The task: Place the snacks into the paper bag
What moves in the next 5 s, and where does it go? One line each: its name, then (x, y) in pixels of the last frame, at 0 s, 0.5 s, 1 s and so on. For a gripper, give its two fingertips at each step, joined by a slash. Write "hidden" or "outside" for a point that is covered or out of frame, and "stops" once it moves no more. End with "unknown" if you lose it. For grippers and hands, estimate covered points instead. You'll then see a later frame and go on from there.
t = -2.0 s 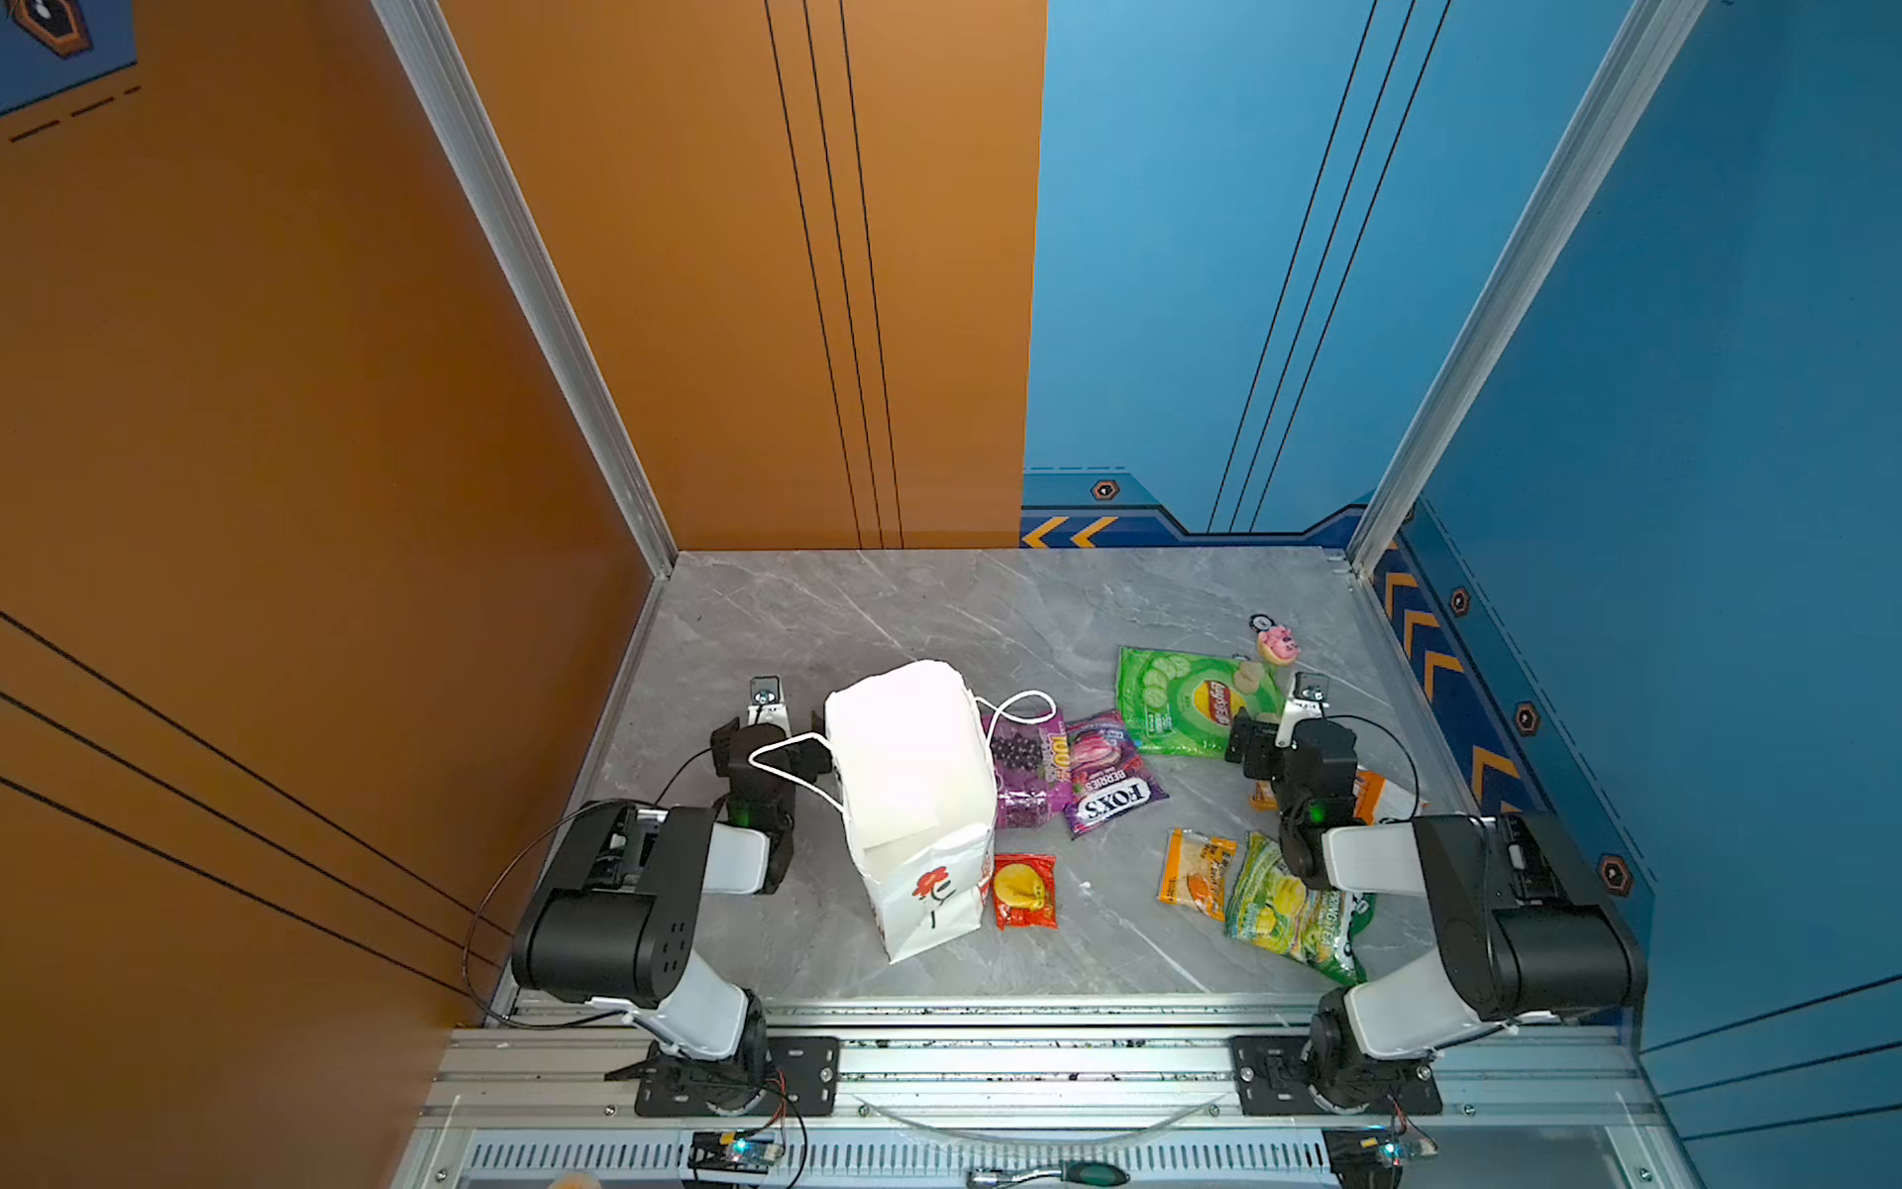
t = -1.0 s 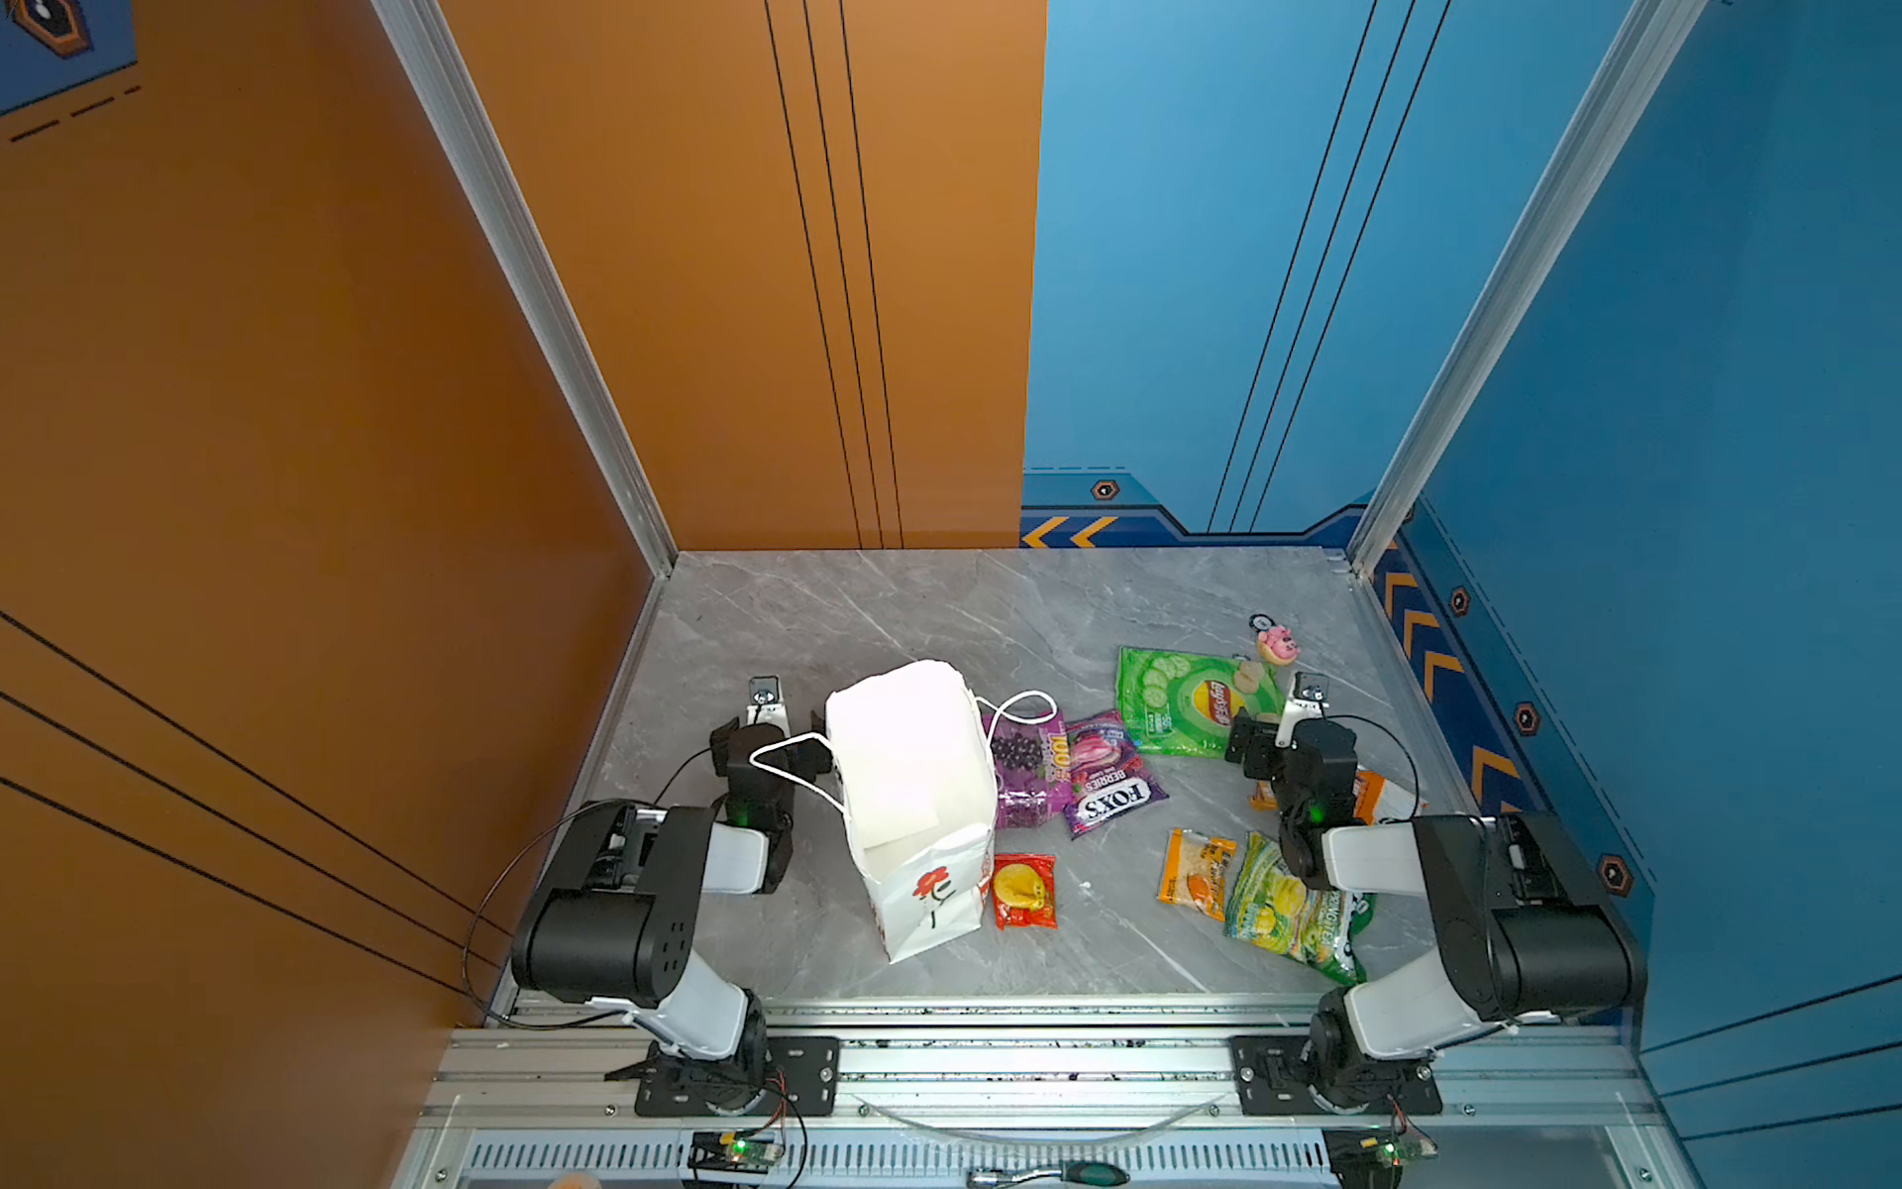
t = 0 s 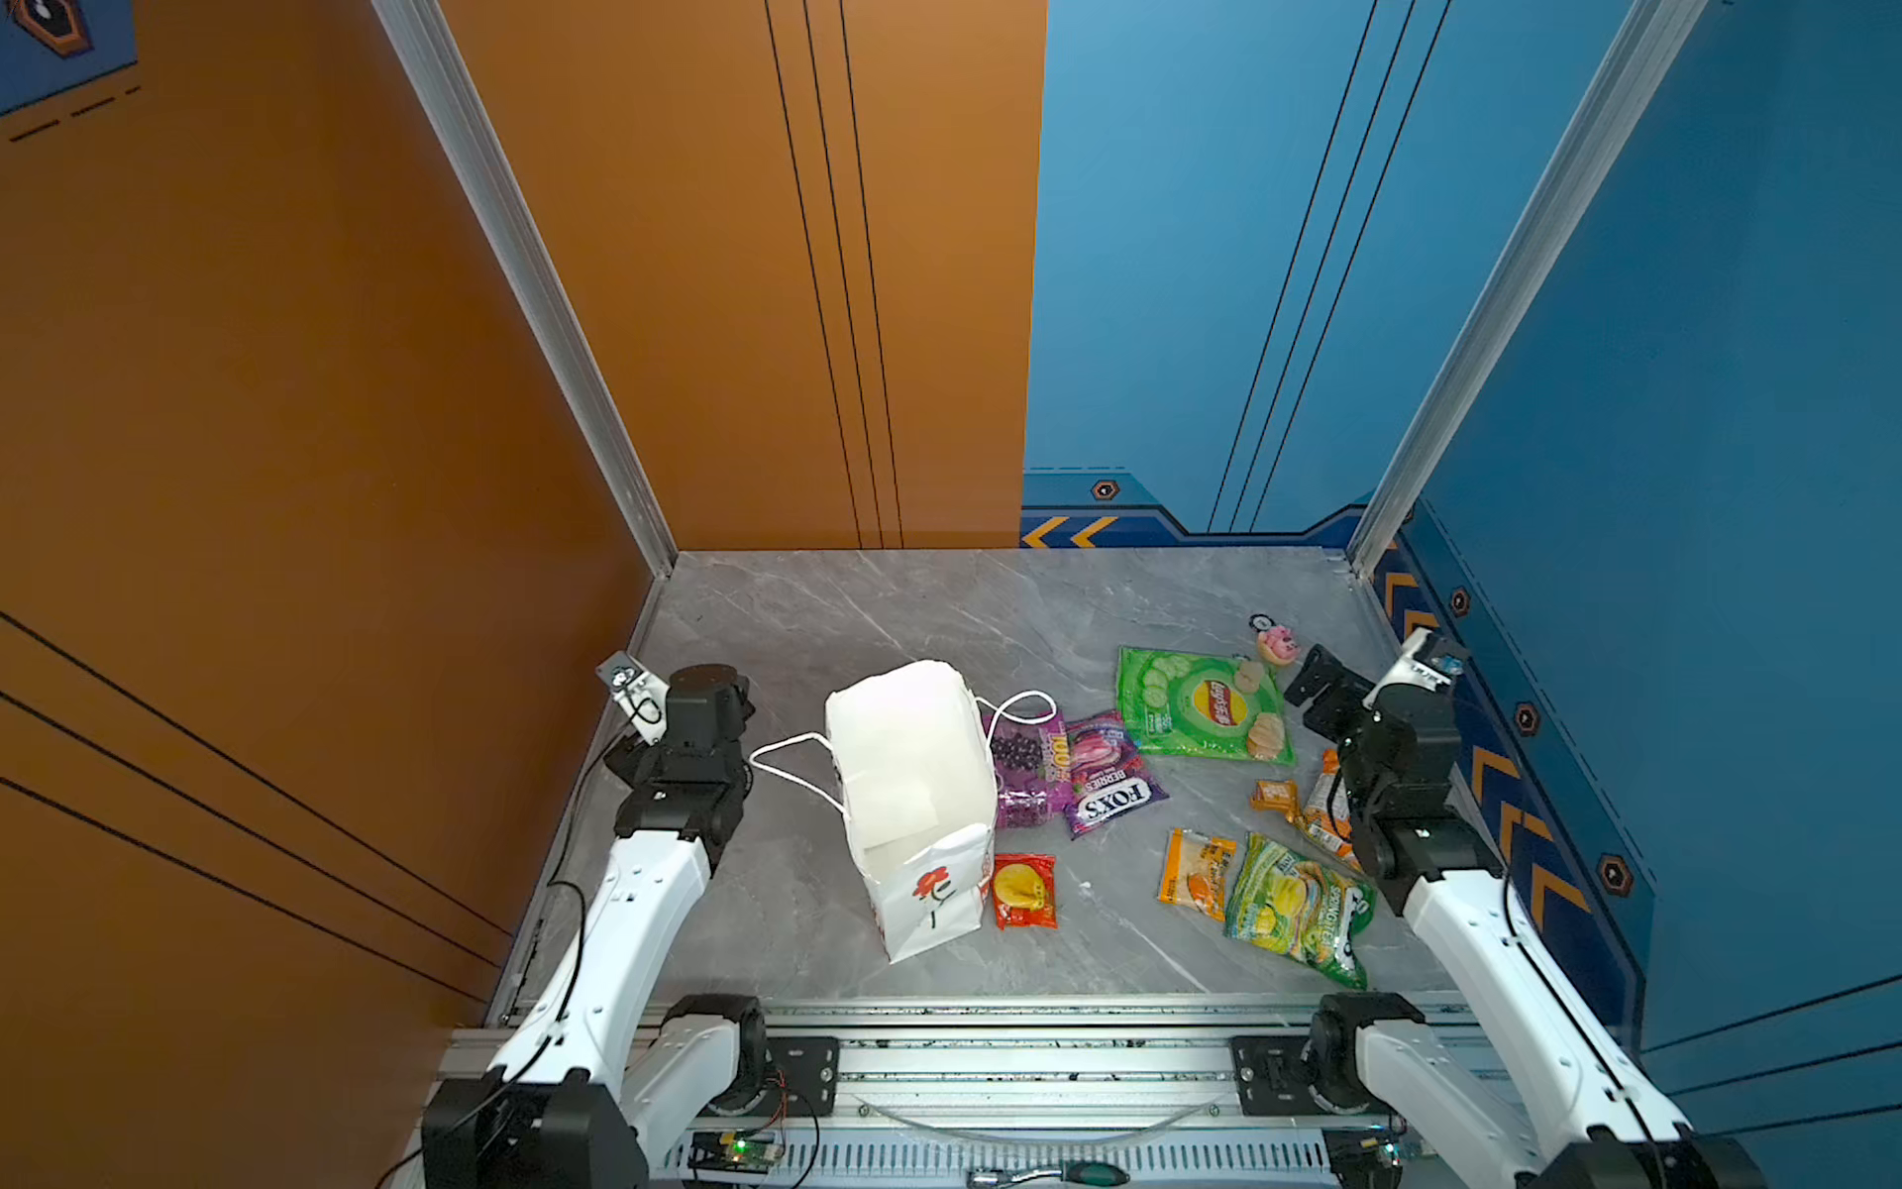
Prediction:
white paper bag: (915, 803) (915, 803) (915, 803) (915, 803) (915, 803) (900, 791) (838, 699) (883, 690) (874, 672) (861, 674) (857, 675)
robot's left gripper: (630, 739)/(699, 683) (610, 716)/(676, 650) (731, 719)/(824, 690) (769, 811)/(871, 806) (833, 826)/(881, 827) (826, 779)/(829, 779) (795, 712)/(797, 713) (808, 688)/(810, 688) (808, 674)/(810, 675) (791, 684)/(794, 684) (789, 684)/(791, 684)
robot's right gripper: (1315, 651)/(1388, 691) (1332, 674)/(1399, 722) (1282, 690)/(1360, 725) (1292, 700)/(1374, 738) (1292, 700)/(1374, 738) (1277, 704)/(1358, 739) (1228, 713)/(1308, 740) (1180, 721)/(1258, 744) (1195, 715)/(1265, 749) (1219, 720)/(1284, 753) (1158, 733)/(1221, 753)

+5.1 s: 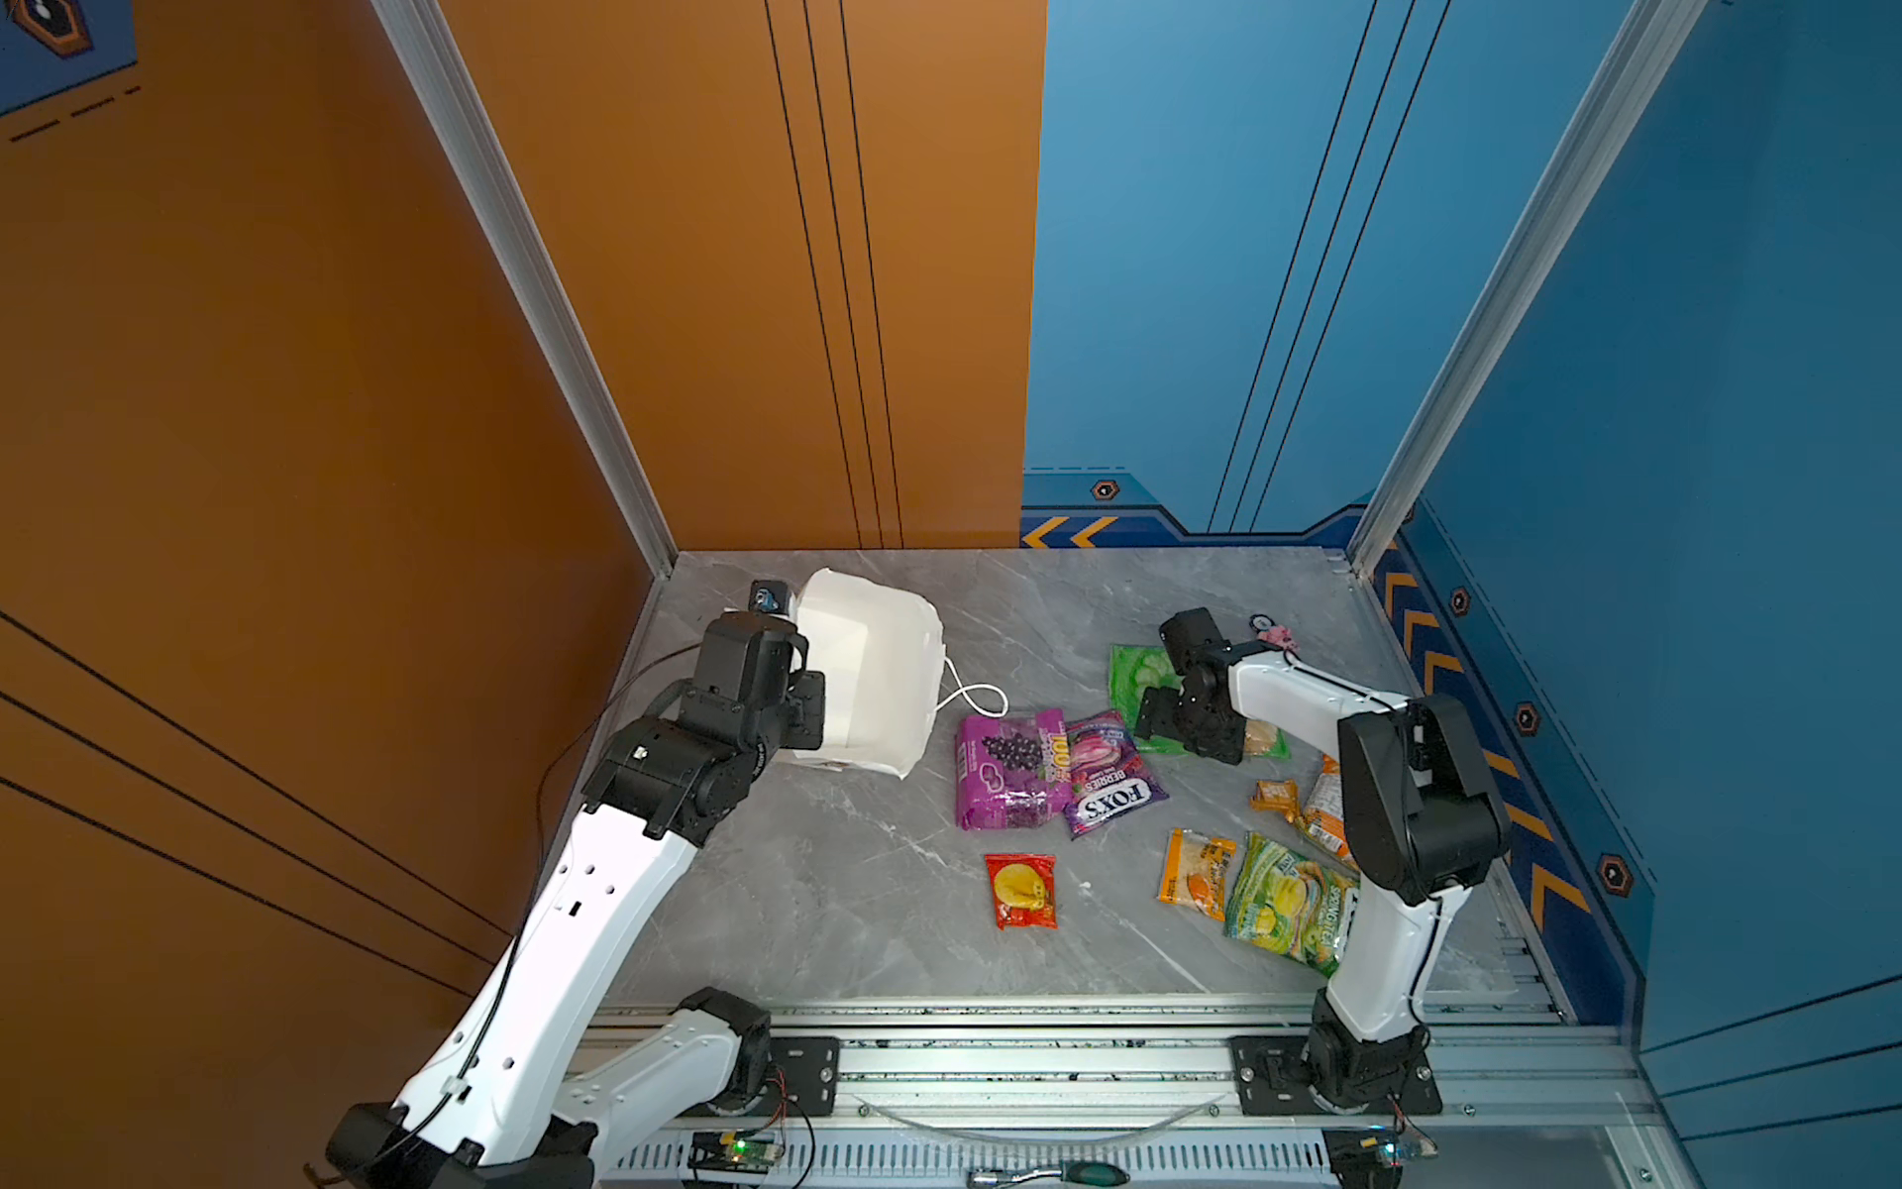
white paper bag: (856, 675) (856, 675) (856, 675) (856, 675) (862, 666) (869, 658) (874, 650) (874, 648) (883, 651) stops
green Lay's chip bag: (1195, 702) (1189, 699) (1183, 696) (1177, 693) (1174, 651) (1171, 610) (1158, 570) (1108, 538) (978, 562) (962, 585) (960, 600)
robot's left gripper: (788, 684)/(790, 684) (788, 684)/(790, 684) (788, 684)/(790, 684) (788, 684)/(790, 684) (788, 683)/(791, 684) (801, 677)/(803, 677) (815, 647)/(817, 646) (826, 637)/(829, 637) (833, 639)/(835, 639) (849, 642)/(851, 642) (872, 644)/(874, 644)
robot's right gripper: (1147, 733)/(1209, 752) (1185, 689)/(1246, 713) (1245, 703)/(1298, 739) (1229, 713)/(1271, 737) (1239, 722)/(1249, 728) (1219, 668)/(1226, 672) (1216, 590)/(1222, 593) (1162, 575)/(1168, 577) (1041, 596)/(1048, 597) (1003, 625)/(1010, 625) (1019, 610)/(1026, 611)

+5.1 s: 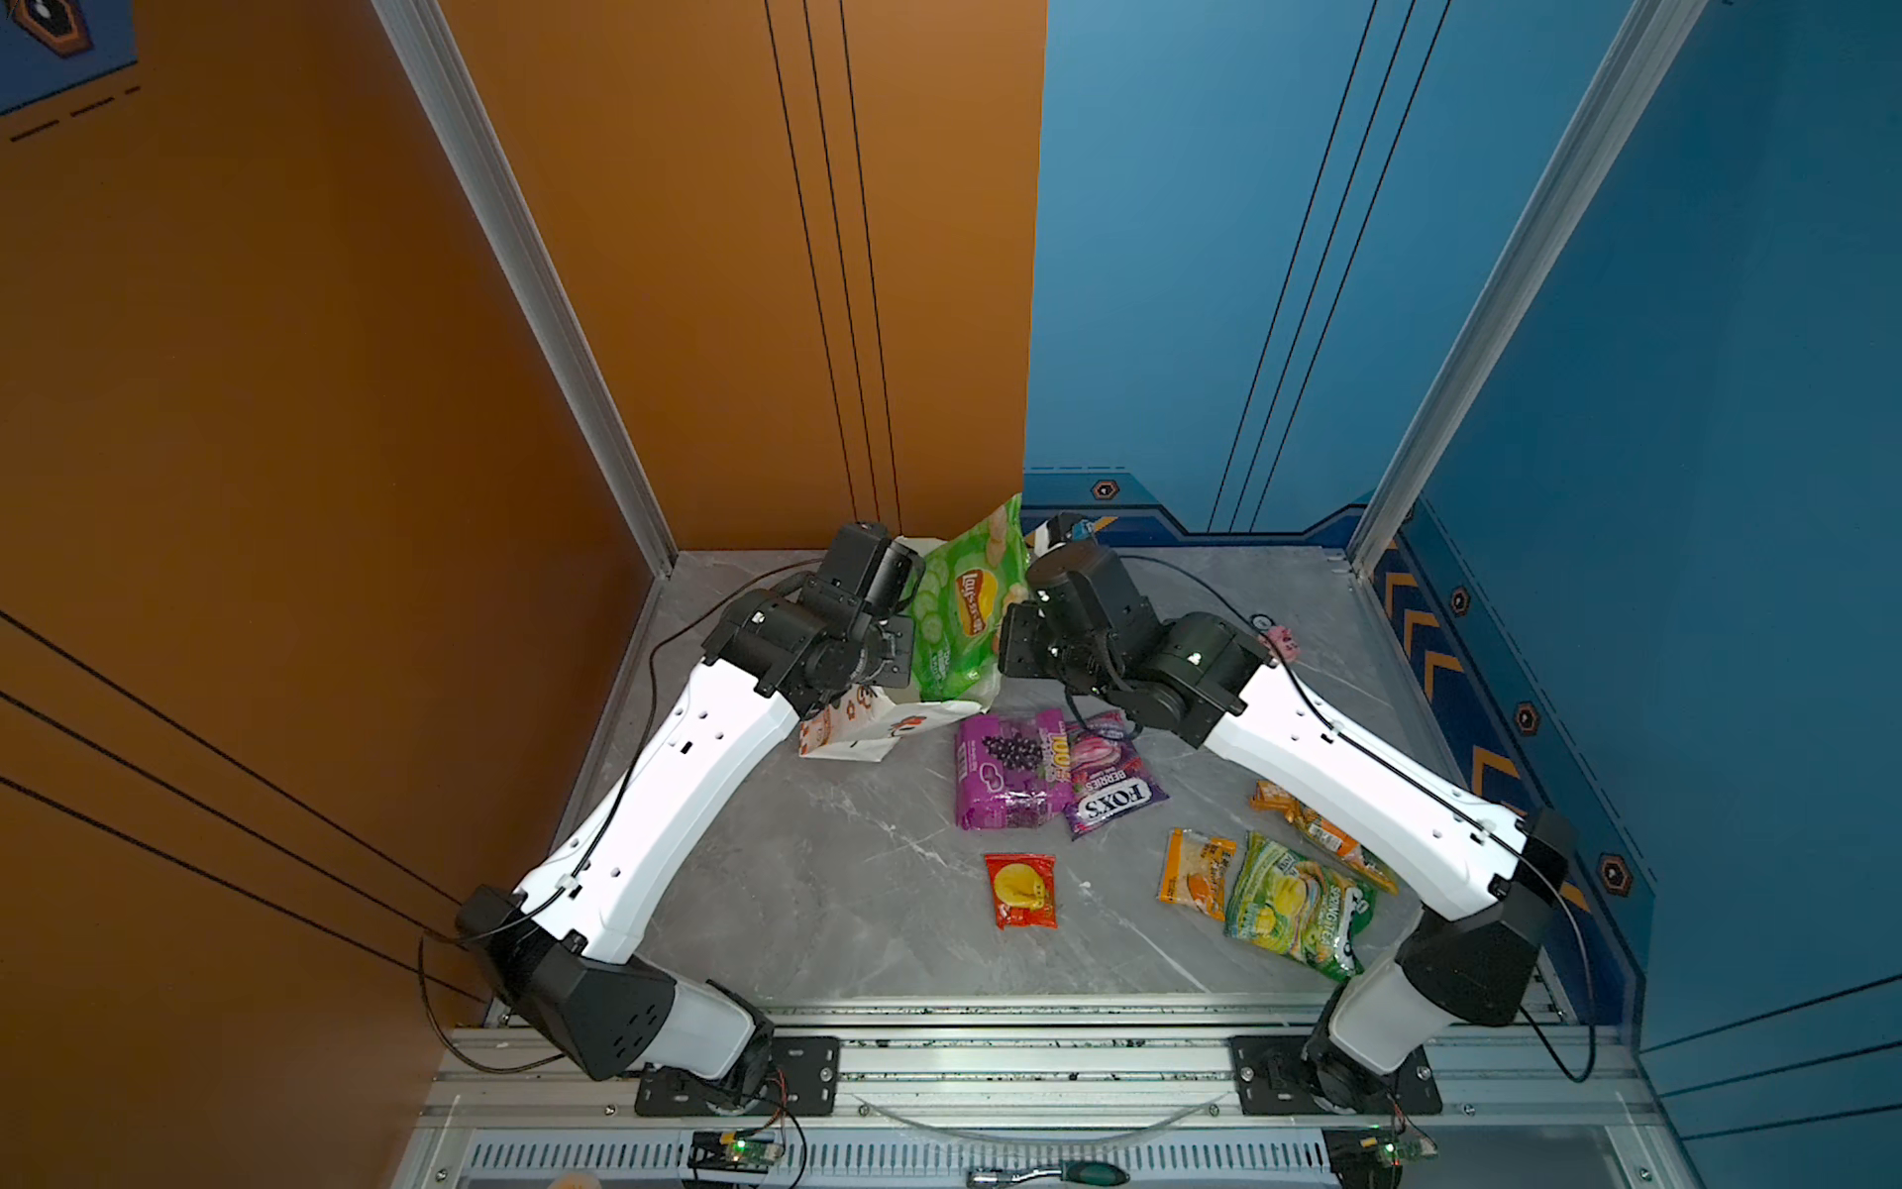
green Lay's chip bag: (960, 603) (950, 620) (941, 634) (938, 639) (931, 643) (917, 646) stops
robot's right gripper: (1007, 624)/(1014, 624) (969, 661)/(975, 661) (956, 671)/(963, 671) (957, 667)/(963, 669) (947, 668)/(975, 676) (990, 619)/(1039, 628) (1082, 711)/(1131, 734) (1041, 729)/(1084, 756) (1014, 746)/(1042, 762) (1016, 752)/(1020, 755) (1025, 747)/(1026, 748)

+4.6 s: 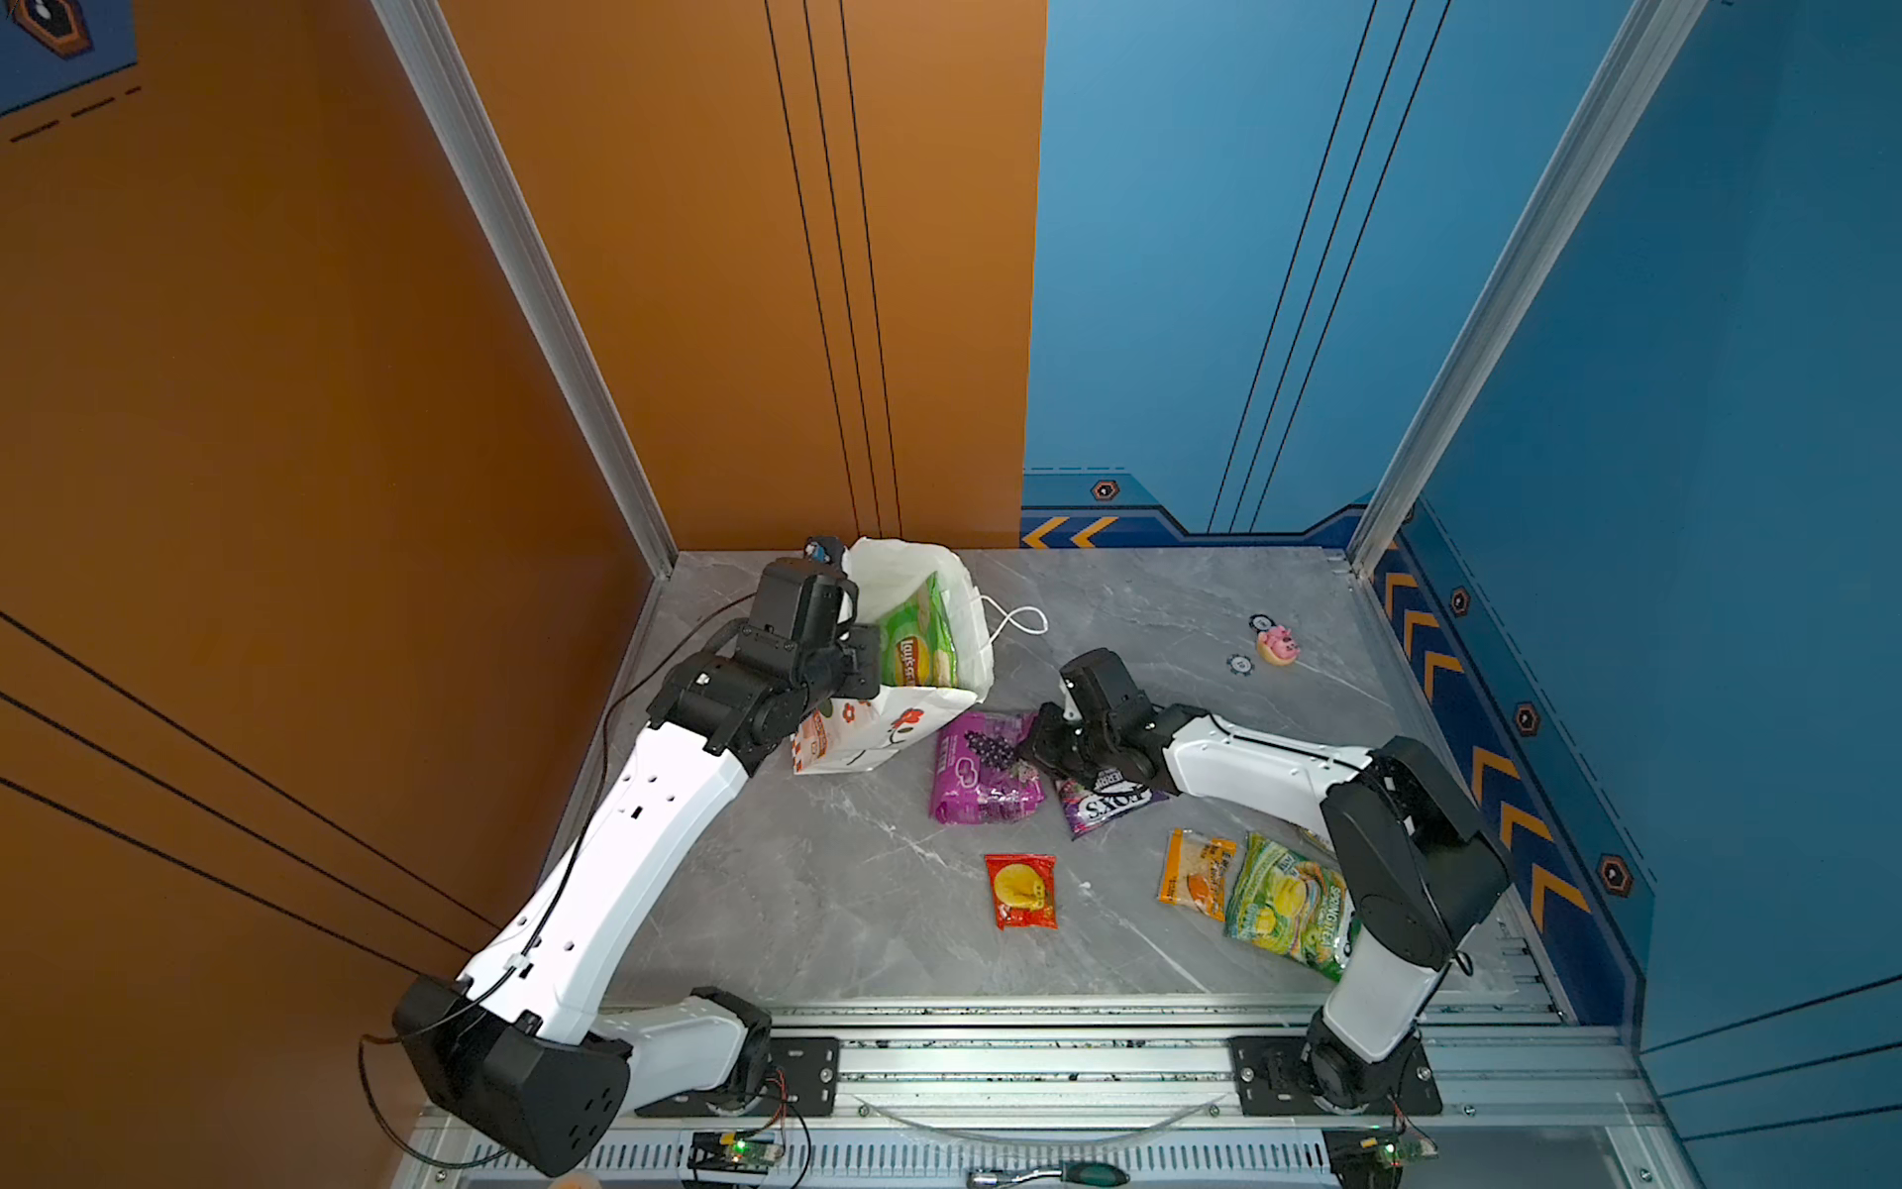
green Lay's chip bag: (906, 642) (907, 642) (908, 642) (910, 643) (912, 644) (920, 651) (928, 658) (936, 666) stops
purple grape snack pouch: (987, 767) (1003, 763) (1030, 753) (1058, 738) (1089, 706) (1076, 640) (1001, 630) (953, 625) (941, 627) (934, 640) (932, 656)
robot's left gripper: (855, 644)/(857, 644) (855, 644)/(857, 644) (856, 644)/(859, 644) (857, 644)/(859, 644) (860, 645)/(862, 645) (873, 648)/(875, 648) (879, 650)/(882, 650) stops
robot's right gripper: (1019, 751)/(1019, 752) (1026, 746)/(1027, 746) (1044, 737)/(1045, 738) (1076, 722)/(1077, 723) (1110, 714)/(1111, 715) (1115, 623)/(1116, 624) (1007, 616)/(1008, 616) (974, 605)/(975, 605) (938, 615)/(939, 616) (918, 623)/(920, 623) (918, 658)/(919, 658)

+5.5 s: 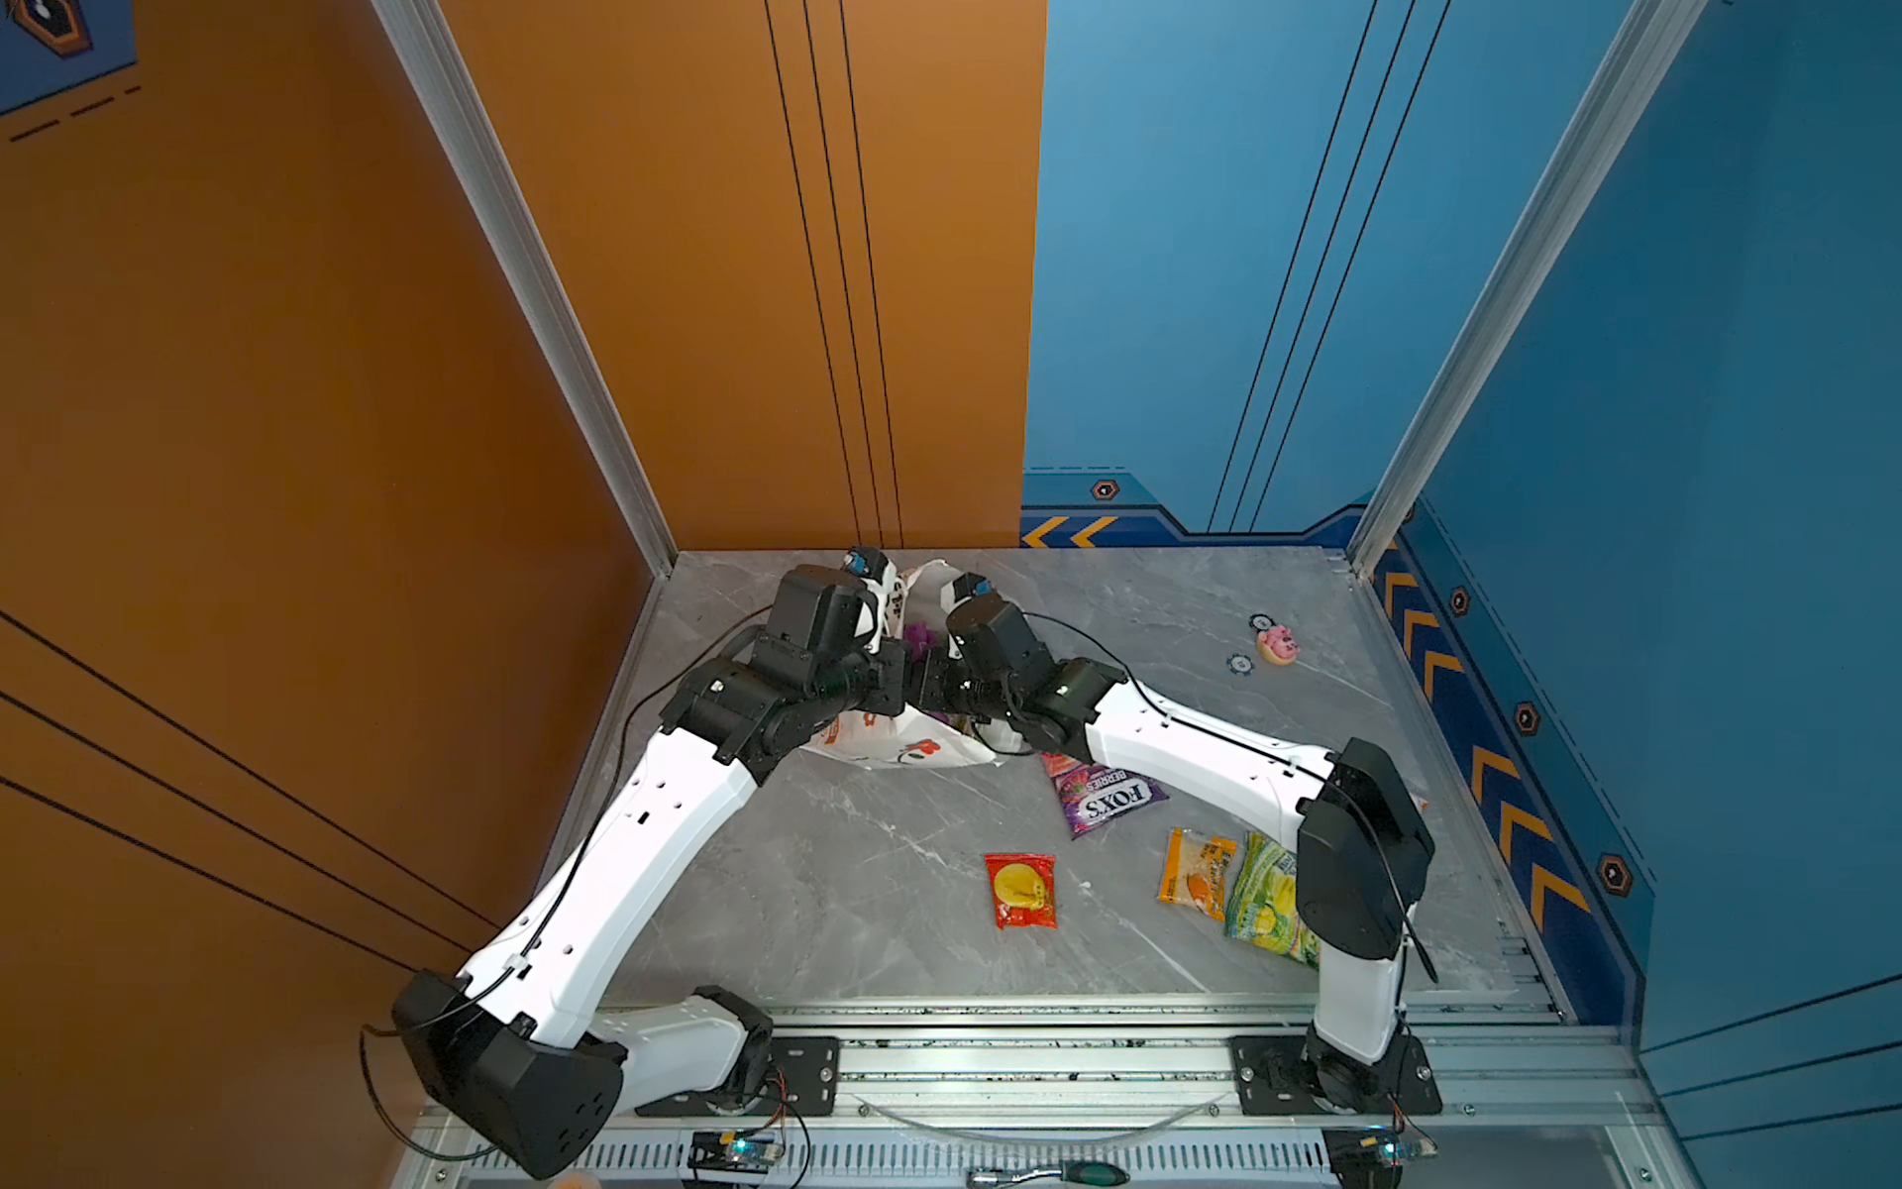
white paper bag: (918, 669) (933, 681) (933, 678) (924, 669) (927, 669) (927, 669) (927, 669) (951, 665) stops
green Lay's chip bag: (945, 681) (963, 702) (960, 696) (951, 681) (951, 678) (953, 675) (956, 680) (974, 671) stops
purple grape snack pouch: (930, 672) (939, 690) (936, 693) (912, 684) (902, 681) (900, 681) (903, 683) (929, 689) (947, 695) stops
robot's right gripper: (906, 672)/(907, 672) (907, 675)/(908, 676) (901, 671)/(902, 671) (888, 652)/(921, 663) (917, 608)/(962, 619) (1002, 640)/(1059, 651) (995, 673)/(1008, 675) (997, 641)/(999, 641) (1031, 633)/(1032, 633) (1022, 622)/(1036, 625) (1031, 595)/(1077, 606)

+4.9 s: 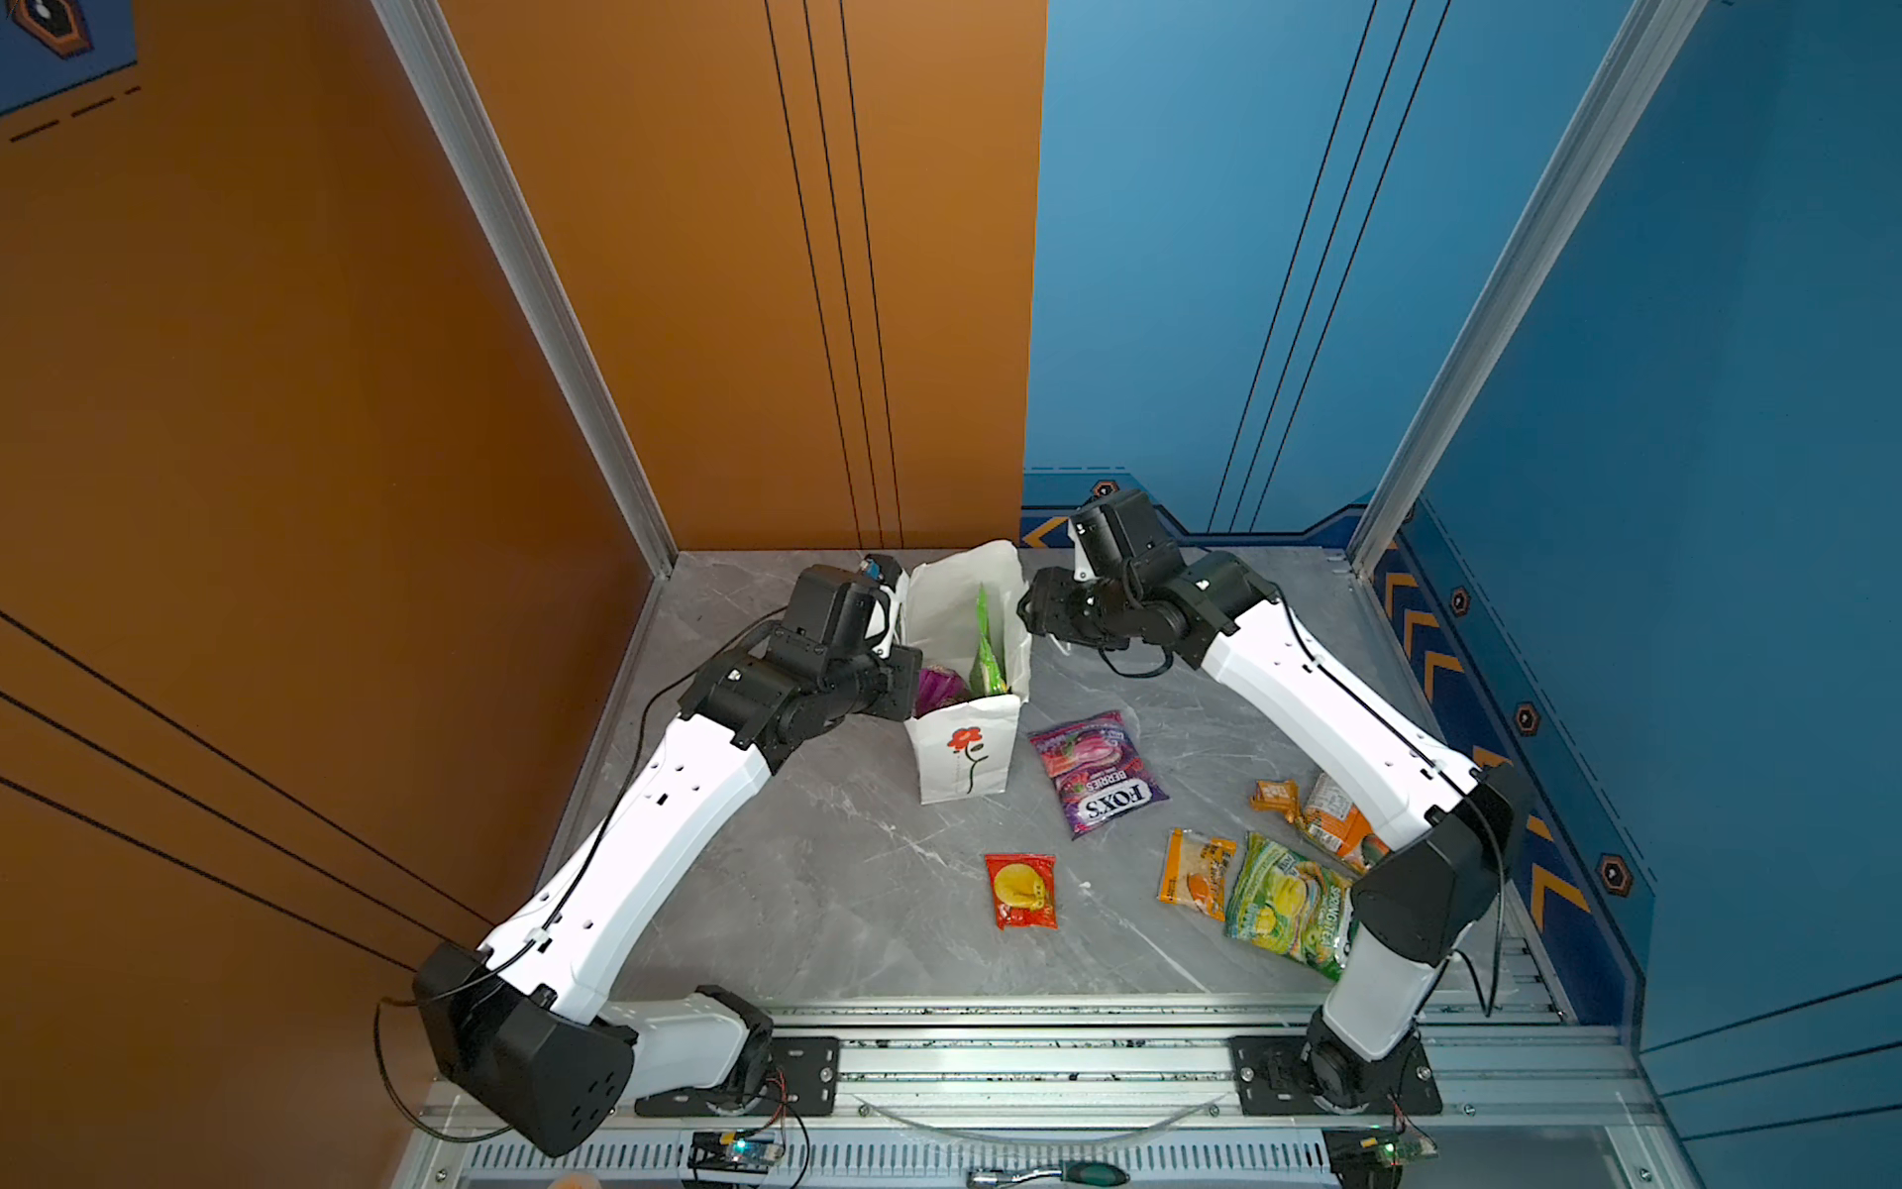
purple Fox's candy bag: (1100, 773) (1100, 773) (1100, 773) (1100, 773) (1097, 771) (1093, 768) (1106, 763) (1136, 756) (1147, 722) (1144, 637) (1138, 574)
robot's right gripper: (1020, 608)/(1060, 619) (1103, 612)/(1157, 629) (1177, 719)/(1221, 751) (1151, 784)/(1185, 824) (1099, 790)/(1123, 823) (1116, 806)/(1121, 814) (1127, 800)/(1127, 801) (1145, 746)/(1146, 747) (1159, 705)/(1161, 706) (1167, 619)/(1168, 619) (1125, 534)/(1127, 534)

